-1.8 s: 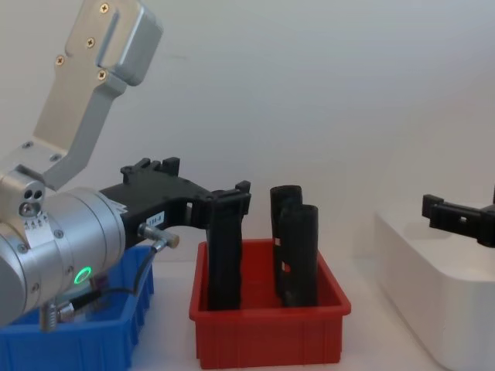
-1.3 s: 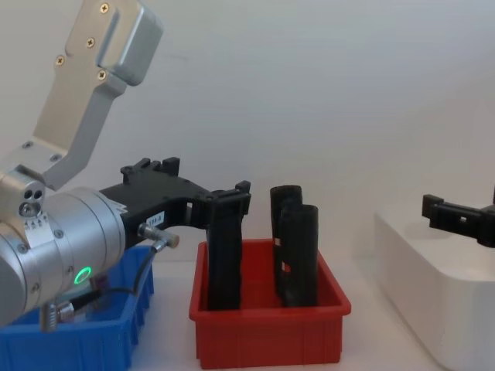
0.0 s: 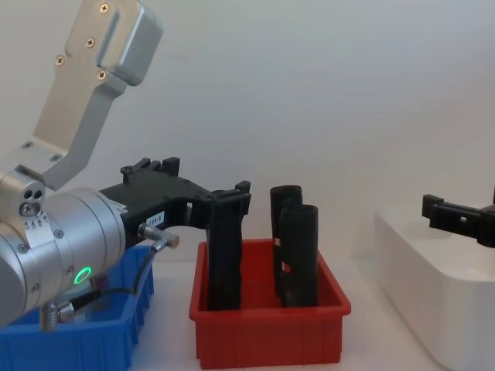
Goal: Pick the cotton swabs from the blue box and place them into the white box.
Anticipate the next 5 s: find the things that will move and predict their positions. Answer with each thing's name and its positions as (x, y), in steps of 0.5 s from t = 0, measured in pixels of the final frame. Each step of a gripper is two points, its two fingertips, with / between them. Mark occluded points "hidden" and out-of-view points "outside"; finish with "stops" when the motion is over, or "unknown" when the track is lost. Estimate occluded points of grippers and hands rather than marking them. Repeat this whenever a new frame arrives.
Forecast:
left gripper: (172, 165)/(244, 189) (167, 171)/(237, 194) (162, 178)/(230, 199) (136, 188)/(202, 206) (83, 205)/(149, 219) (45, 225)/(112, 235) (42, 241)/(107, 249) (46, 256)/(109, 263) (43, 269)/(103, 277) (45, 280)/(97, 288) (51, 284)/(93, 291)

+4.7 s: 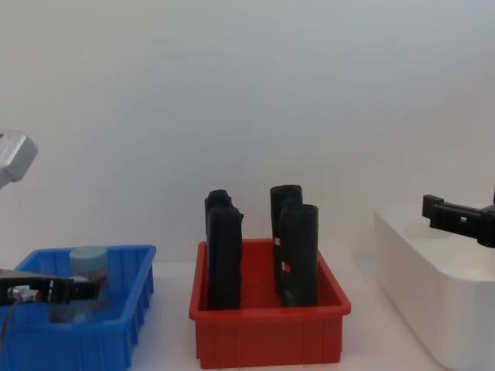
cotton swab jar with light blue lid: (70, 311) (71, 310) (78, 292) (99, 232) (119, 198) (150, 185) (182, 178) (195, 177) (198, 176) stops
left gripper: (49, 284)/(94, 291) (51, 284)/(92, 291) (60, 267)/(100, 271) (80, 200)/(120, 206) (99, 164)/(142, 171) (131, 148)/(174, 154) (165, 138)/(206, 143) (178, 135)/(220, 140) (181, 135)/(223, 139) stops
right gripper: (428, 206)/(493, 194) (428, 206)/(493, 194) (428, 206)/(493, 194) (428, 206)/(493, 194) (428, 206)/(493, 194) (428, 206)/(493, 194) (427, 206)/(493, 194) (417, 206)/(486, 194) (381, 211)/(443, 193) (328, 217)/(381, 191) (281, 221)/(328, 189)

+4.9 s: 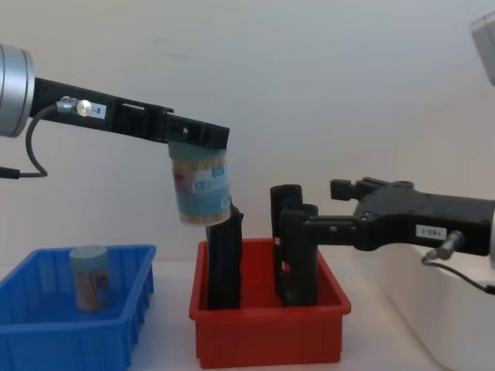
cotton swab jar with light blue lid: (200, 175) (200, 175) (200, 175) (200, 175) (200, 175) (200, 175) (200, 175) (203, 175) (213, 174) (223, 173) (267, 154)
left gripper: (183, 134)/(224, 138) (183, 134)/(224, 138) (183, 134)/(224, 138) (183, 134)/(224, 138) (183, 134)/(224, 138) (183, 134)/(224, 138) (183, 134)/(224, 138) (180, 134)/(225, 139) (175, 132)/(228, 139) (169, 130)/(231, 140) (169, 130)/(231, 139)
right gripper: (286, 221)/(336, 189) (260, 222)/(298, 189) (236, 216)/(273, 186) (223, 218)/(256, 188) (210, 218)/(240, 189) (199, 214)/(229, 186) (190, 208)/(220, 183) (189, 203)/(219, 181) (198, 201)/(228, 180) (208, 199)/(237, 179) (248, 179)/(280, 165)

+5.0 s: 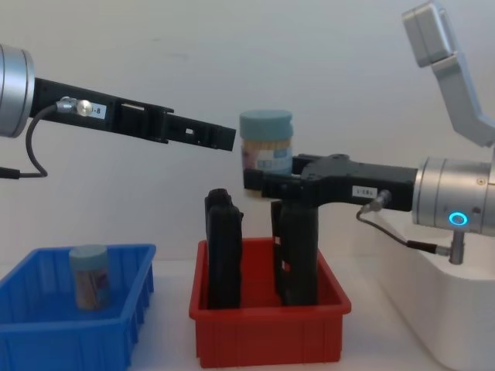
cotton swab jar with light blue lid: (267, 154) (316, 129) (377, 111) (453, 111) (493, 128) hidden hidden hidden hidden hidden hidden
left gripper: (169, 130)/(231, 139) (169, 130)/(231, 139) (169, 130)/(231, 139) (169, 130)/(231, 139) (169, 130)/(231, 139) (169, 130)/(231, 139) (169, 130)/(231, 139) (169, 130)/(231, 139) (170, 131)/(232, 141) (173, 136)/(233, 148) (177, 146)/(237, 164)
right gripper: (248, 179)/(280, 165) (293, 154)/(331, 143) (351, 134)/(397, 128) (423, 133)/(473, 128) (478, 165)/(493, 161) (492, 199)/(493, 193) (486, 215)/(493, 206) (482, 211)/(493, 201) (481, 206)/(493, 197) (475, 206)/(493, 196) (459, 207)/(493, 196)

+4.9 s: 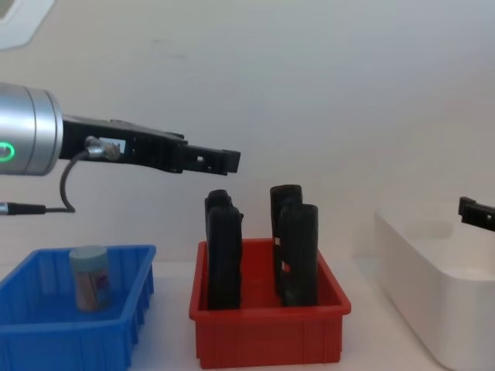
left gripper: (177, 144)/(236, 161) (177, 155)/(240, 179) (175, 162)/(243, 188) stops
right gripper: (464, 207)/(493, 196) (441, 209)/(493, 197) (428, 206)/(493, 195) (428, 206)/(493, 194) (428, 206)/(493, 194) (428, 206)/(493, 194) (427, 206)/(493, 194) (414, 209)/(480, 196) (370, 213)/(429, 198) (328, 216)/(382, 199) (295, 217)/(349, 201)

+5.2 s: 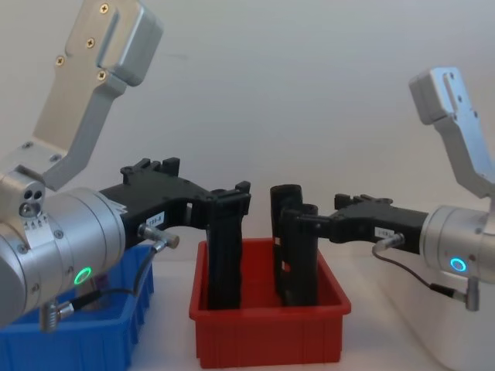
black garbage bag roll: (299, 267) (299, 267) (299, 267) (293, 265) (292, 241) (318, 189) (385, 145) (465, 139) (493, 156) (487, 228) (470, 292)
right gripper: (286, 219)/(340, 202) (284, 223)/(334, 206) (280, 233)/(324, 217) (275, 233)/(308, 223) (275, 207)/(309, 197) (305, 156)/(339, 145) (372, 113)/(408, 101) (452, 106)/(489, 94) (486, 122)/(493, 111) stops

